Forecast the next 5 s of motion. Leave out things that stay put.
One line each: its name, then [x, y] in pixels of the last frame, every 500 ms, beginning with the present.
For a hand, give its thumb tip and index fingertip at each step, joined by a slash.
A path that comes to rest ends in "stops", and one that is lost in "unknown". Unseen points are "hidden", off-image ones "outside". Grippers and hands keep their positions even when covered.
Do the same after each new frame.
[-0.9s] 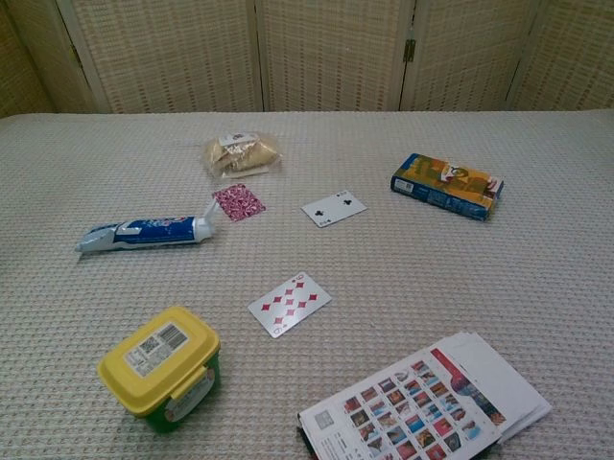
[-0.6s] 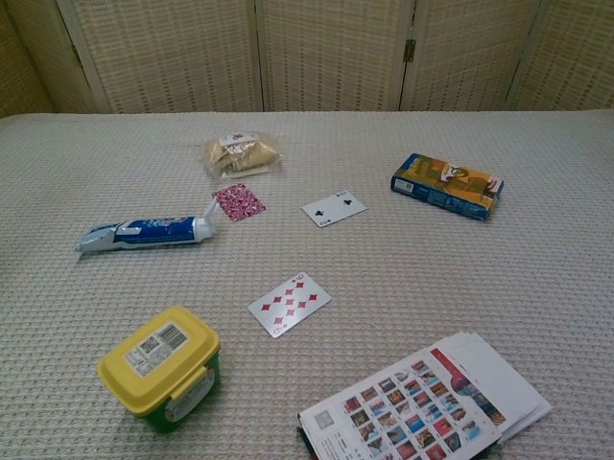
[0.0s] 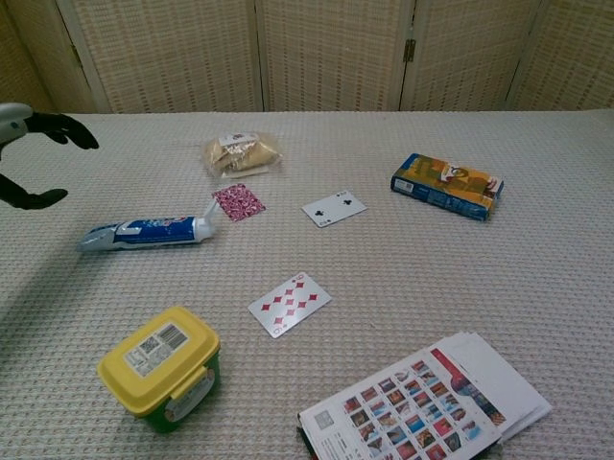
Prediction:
blue toothpaste tube: [150, 233] [150, 233] [146, 230] [146, 230] [146, 228] [159, 216] [200, 199] [245, 198] [259, 206] [265, 205] [273, 188]
left hand: [66, 193]/[97, 147] [136, 243]/[165, 184] [114, 235]/[136, 185] [125, 240]/[142, 206] [134, 239]/[142, 213] [150, 231]/[152, 203] [189, 218]/[191, 185] [229, 221]/[234, 181] [244, 227]/[248, 188] [250, 226]/[253, 187] [257, 211]/[260, 172]
right hand: outside outside outside outside outside outside outside [457, 147]/[389, 66] [413, 186]/[348, 110] [410, 206]/[345, 134] [418, 205]/[360, 134]

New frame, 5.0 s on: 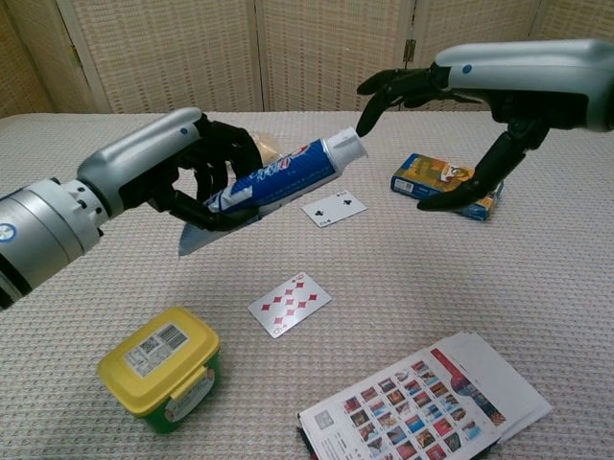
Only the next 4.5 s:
blue toothpaste tube: [273, 188] [275, 132] [282, 115] [283, 109] [276, 102] [267, 101] [260, 99] [252, 107] [197, 219] [175, 234]
left hand: [257, 211]/[260, 172] [267, 169]/[265, 120] [278, 156]/[272, 102] [280, 149]/[272, 96] [277, 141]/[264, 84] [270, 142]/[256, 83] [263, 135]/[246, 77] [251, 143]/[237, 84] [191, 234]/[199, 201] [154, 227]/[178, 182]
right hand: [418, 205]/[360, 134] [395, 104]/[382, 9] [296, 60]/[310, 19] [270, 56]/[295, 12] [228, 45]/[269, 10] [223, 43]/[262, 15] [255, 19]/[278, 6] outside [482, 9]/[485, 0] [552, 51]/[571, 0]

